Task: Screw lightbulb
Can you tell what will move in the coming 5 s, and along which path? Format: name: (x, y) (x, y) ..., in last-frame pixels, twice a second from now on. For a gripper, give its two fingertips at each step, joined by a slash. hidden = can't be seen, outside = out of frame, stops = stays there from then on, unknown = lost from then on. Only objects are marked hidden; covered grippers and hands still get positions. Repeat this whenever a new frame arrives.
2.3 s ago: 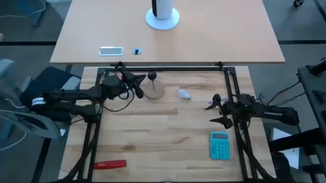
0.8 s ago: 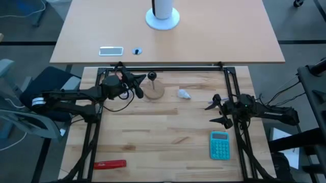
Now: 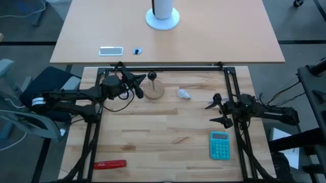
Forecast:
white lightbulb: (184, 94) (184, 94) (184, 94) (184, 94) (184, 94) (184, 94) (184, 94) (184, 94) (184, 94) (184, 94) (178, 84)
robot's left gripper: (146, 75)/(146, 75) (146, 75)/(146, 75) (151, 96)/(151, 96) (152, 96)/(152, 96) (145, 84)/(145, 84) (139, 79)/(139, 79) (139, 82)/(139, 82) stops
robot's right gripper: (210, 120)/(205, 109) (203, 103)/(204, 93) (192, 95)/(195, 85) (179, 86)/(182, 77) (169, 94)/(172, 83) (179, 81)/(185, 74) (181, 93)/(185, 87) (185, 100)/(189, 93) (184, 101)/(187, 94) (184, 98)/(185, 95) (178, 93)/(179, 90)

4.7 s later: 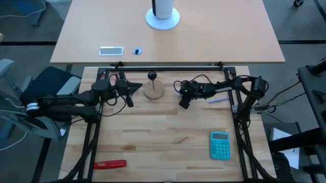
white lightbulb: (184, 94) (174, 78) (170, 73) (163, 69) (157, 67) (155, 71) (155, 73) (152, 72) (147, 71) (147, 70) (152, 69)
robot's left gripper: (143, 84)/(143, 84) (141, 81)/(141, 81) (144, 79)/(144, 80) (151, 73)/(152, 79) (154, 68)/(156, 76) (156, 69)/(157, 77) (156, 70)/(157, 77) (155, 69)/(156, 75) (146, 65)/(149, 71) (147, 69)/(149, 75) (153, 67)/(155, 73)
robot's right gripper: (181, 97)/(183, 94) (173, 83)/(174, 80) (166, 76)/(167, 73) (158, 71)/(159, 68) (154, 71)/(155, 67) (152, 76)/(153, 72) (151, 78)/(152, 75) (151, 80)/(151, 75) (155, 76)/(156, 72) (156, 74)/(157, 66) (154, 75)/(156, 64)

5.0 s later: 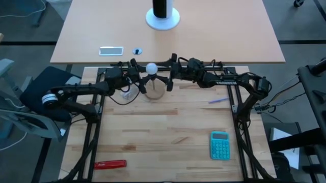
robot's left gripper: (153, 67)/(155, 73) (156, 68)/(157, 74) (156, 69)/(158, 75) (156, 69)/(158, 75) (156, 71)/(158, 76) (157, 71)/(158, 76) (157, 71)/(158, 77) (154, 69)/(156, 75) (153, 70)/(155, 76) (155, 74)/(156, 79) (152, 73)/(153, 78)

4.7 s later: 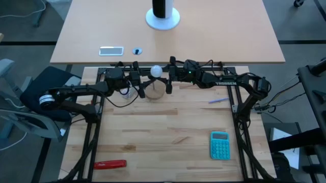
robot's left gripper: (155, 74)/(156, 79) (146, 70)/(148, 75) (144, 62)/(146, 68) (144, 59)/(147, 64) (148, 60)/(151, 65) stops
robot's right gripper: (154, 76)/(155, 70) (156, 69)/(157, 64) (151, 70)/(152, 66) (149, 70)/(150, 67) (149, 71)/(149, 68) (148, 73)/(149, 68) (149, 74)/(150, 69) (150, 75)/(151, 69) (152, 74)/(153, 68) (153, 75)/(155, 70) (158, 68)/(160, 63)

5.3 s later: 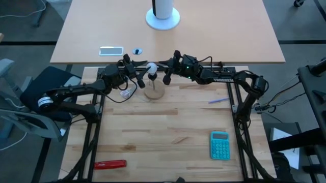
robot's right gripper: (157, 65)/(158, 62) (156, 68)/(156, 67) (156, 70)/(156, 69) (156, 70)/(156, 69) (157, 67)/(158, 67) (157, 66)/(157, 66) (156, 69)/(156, 69) (157, 69)/(157, 69) (157, 67)/(157, 67) (155, 72)/(155, 72) (160, 66)/(160, 66)

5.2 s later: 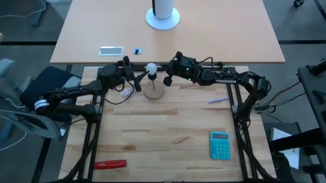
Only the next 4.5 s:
robot's right gripper: (160, 65)/(160, 65) (158, 66)/(158, 66) (157, 67)/(157, 67) (155, 73)/(155, 73) (158, 66)/(158, 66) (155, 71)/(155, 71) (158, 68)/(158, 68) (155, 68)/(155, 68) (154, 71)/(154, 71) (157, 67)/(157, 67)

